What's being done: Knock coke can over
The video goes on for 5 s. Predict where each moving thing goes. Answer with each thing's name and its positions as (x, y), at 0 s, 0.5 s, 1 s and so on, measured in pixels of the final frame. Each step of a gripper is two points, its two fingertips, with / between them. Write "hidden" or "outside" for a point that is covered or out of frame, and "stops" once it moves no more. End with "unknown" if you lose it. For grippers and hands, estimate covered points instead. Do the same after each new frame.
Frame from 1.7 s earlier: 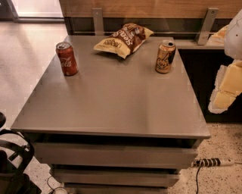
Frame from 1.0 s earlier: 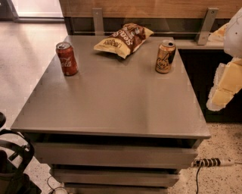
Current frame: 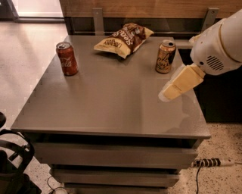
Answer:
robot gripper: (162, 98)/(190, 41) (149, 89)/(181, 36) (136, 81)/(172, 32) (123, 75)/(161, 31) (104, 74)/(140, 35) (89, 74)/(123, 39) (79, 72)/(112, 41) (71, 69)/(105, 41) (66, 69)/(100, 42) (60, 69)/(95, 44) (55, 70)/(90, 45)

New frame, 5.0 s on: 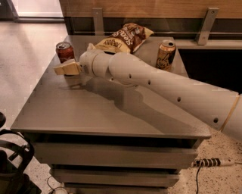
red Coca-Cola can: (67, 59) (67, 59) (67, 59) (66, 59) (65, 59) (66, 58) (68, 54) (71, 50) (76, 52) (79, 58) (81, 63)
robot gripper: (55, 70)/(90, 45) (56, 67)/(82, 49) (56, 63)/(74, 52) (57, 62)/(71, 53) (57, 62)/(70, 53) (58, 61)/(71, 52) (60, 57)/(73, 47) (63, 55)/(75, 45) (68, 56)/(78, 46) (71, 63)/(79, 52) (74, 68)/(80, 57)

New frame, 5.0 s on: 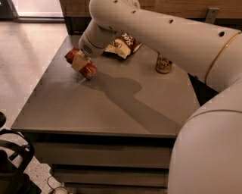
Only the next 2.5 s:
red Coca-Cola can: (81, 63) (79, 67) (75, 70) (72, 70) stops
robot gripper: (74, 68)/(80, 57) (73, 73)/(78, 62) (70, 77)/(75, 65) (68, 78)/(72, 66) (68, 78)/(73, 66) (67, 81)/(73, 65)

